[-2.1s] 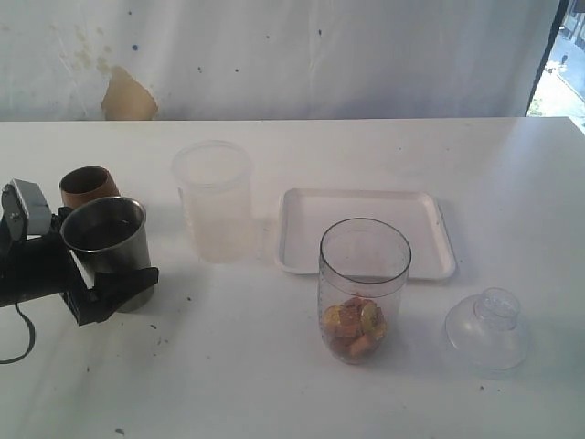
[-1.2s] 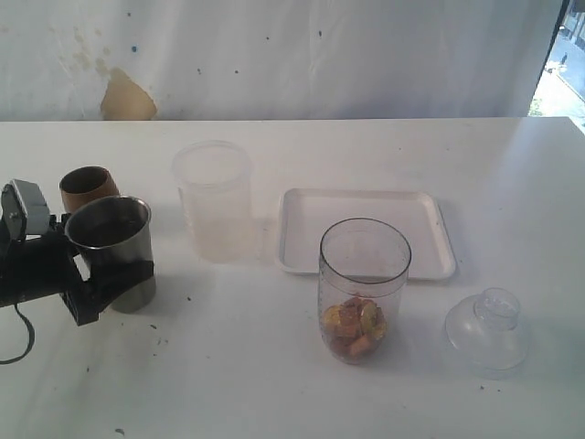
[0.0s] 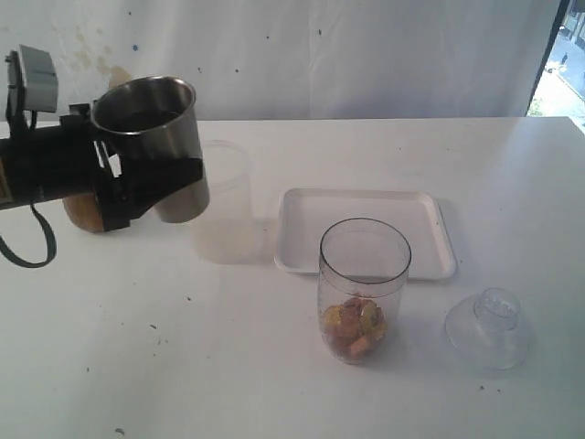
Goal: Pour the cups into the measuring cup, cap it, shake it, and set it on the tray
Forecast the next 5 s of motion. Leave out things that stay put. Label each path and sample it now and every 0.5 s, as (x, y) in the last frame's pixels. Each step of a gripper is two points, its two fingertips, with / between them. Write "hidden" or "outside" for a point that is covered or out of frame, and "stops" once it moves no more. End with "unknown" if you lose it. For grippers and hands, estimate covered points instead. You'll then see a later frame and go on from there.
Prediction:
stainless steel cup: (154, 147) (216, 148) (278, 148) (329, 148) (336, 149) (344, 149) (350, 149) (352, 151) (351, 152) stops
robot's left gripper: (180, 126)/(206, 168) (270, 103)/(299, 150) (317, 122)/(343, 165) (333, 131)/(357, 180) (334, 128)/(354, 183) (347, 123)/(366, 180) (362, 134)/(379, 193) (362, 134)/(374, 198) (361, 133)/(369, 200) (361, 133)/(366, 200) (361, 132)/(362, 201)

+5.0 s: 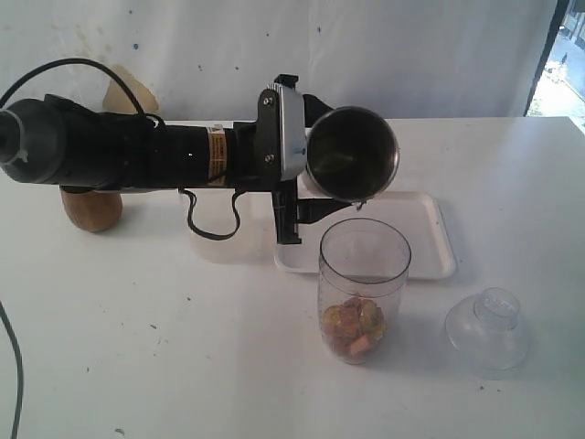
stainless steel cup: (350, 155) (368, 167) (363, 167) (360, 166) (358, 168) (361, 158) (370, 138) (315, 73) (168, 40) (95, 85) (93, 153)
robot's left gripper: (361, 132)/(362, 201) (379, 138)/(374, 207) (375, 137)/(366, 204) (374, 133)/(360, 198) (372, 137)/(356, 201) (369, 138)/(354, 202) (378, 134)/(383, 203) (351, 67)/(389, 113) outside/(214, 18) (26, 72)/(85, 82) (44, 169)/(99, 185)

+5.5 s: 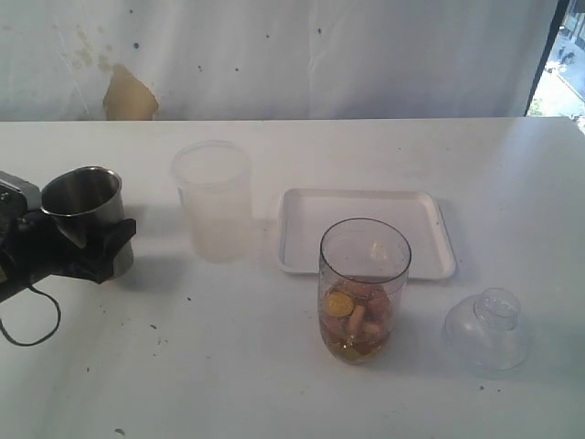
stainless steel cup: (90, 221) (98, 222) (103, 233) stops
robot's left gripper: (89, 205)/(134, 224) (97, 205)/(140, 222) (104, 215)/(146, 237) (101, 216)/(154, 241) (100, 237)/(155, 263) (74, 238)/(137, 263) (45, 225)/(118, 256) (0, 189)/(89, 229) outside/(29, 187) outside outside

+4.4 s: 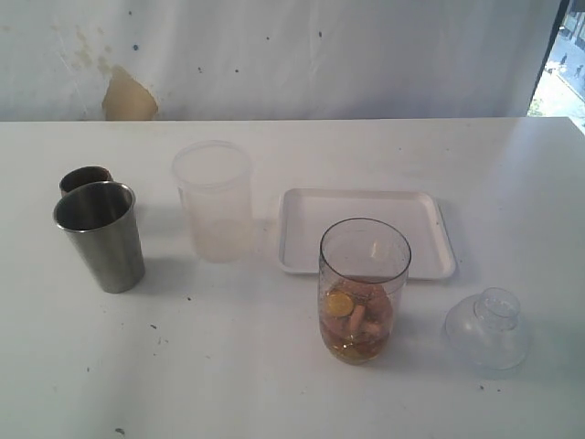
robot's right gripper: outside outside outside outside outside outside outside outside outside (573, 243)/outside (479, 301)/(531, 296)

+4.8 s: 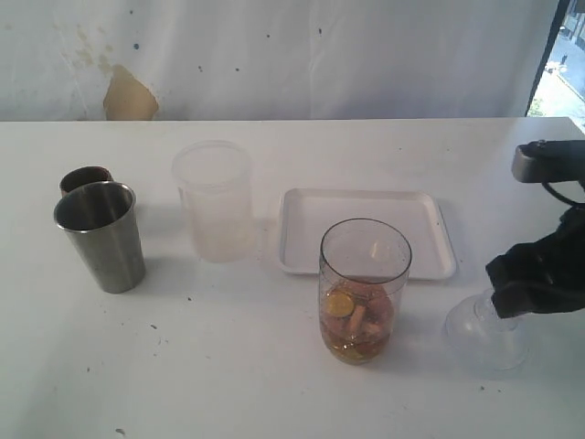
clear domed shaker lid: (487, 330) (487, 330) (487, 330) (487, 330) (485, 328) (498, 224) (439, 187) (390, 207) (383, 224) (375, 232) (368, 234)
robot's right gripper: (503, 307)/(559, 303) (475, 313)/(526, 307) (475, 310)/(521, 301) (474, 316)/(519, 308) (479, 318)/(516, 312) (497, 235)/(537, 228) (432, 152)/(474, 150) (374, 187)/(418, 179) (371, 211)/(413, 202) (370, 212)/(412, 204) (360, 213)/(402, 206)

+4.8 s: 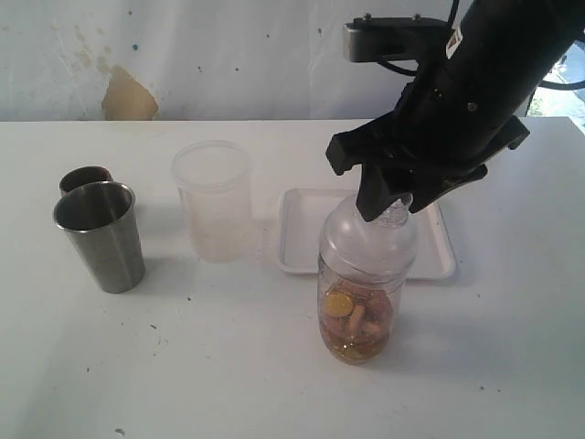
clear domed shaker lid: (369, 235) (367, 234) (365, 232) (365, 232) (365, 231) (362, 231) (358, 230) stops
robot's right gripper: (361, 213)/(403, 206) (360, 218)/(401, 211) (355, 217)/(397, 208) (346, 179)/(401, 167) (375, 149)/(375, 149) (354, 181)/(354, 181) (357, 207)/(357, 207) (358, 183)/(358, 183) (363, 197)/(363, 197) (336, 125)/(405, 96) (345, 146)/(417, 117)

